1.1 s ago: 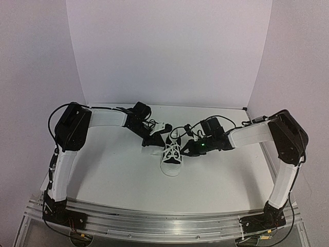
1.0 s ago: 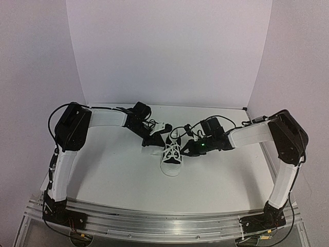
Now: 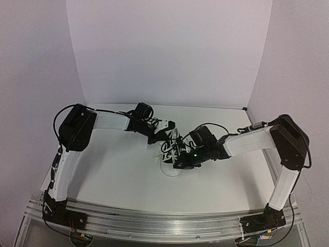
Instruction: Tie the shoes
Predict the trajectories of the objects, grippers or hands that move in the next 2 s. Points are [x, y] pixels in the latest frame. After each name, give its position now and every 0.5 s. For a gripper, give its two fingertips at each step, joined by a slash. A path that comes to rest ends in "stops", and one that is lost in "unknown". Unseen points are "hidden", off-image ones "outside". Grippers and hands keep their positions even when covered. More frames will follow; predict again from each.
robot's left gripper: [168, 140]/[168, 140] [168, 140]/[168, 140] [162, 146]/[162, 146] [160, 149]/[161, 152] [152, 137]/[153, 147]
robot's right gripper: [174, 167]/[174, 167] [174, 167]/[174, 167] [187, 153]/[187, 153] [186, 157]/[189, 157] [198, 145]/[207, 145]

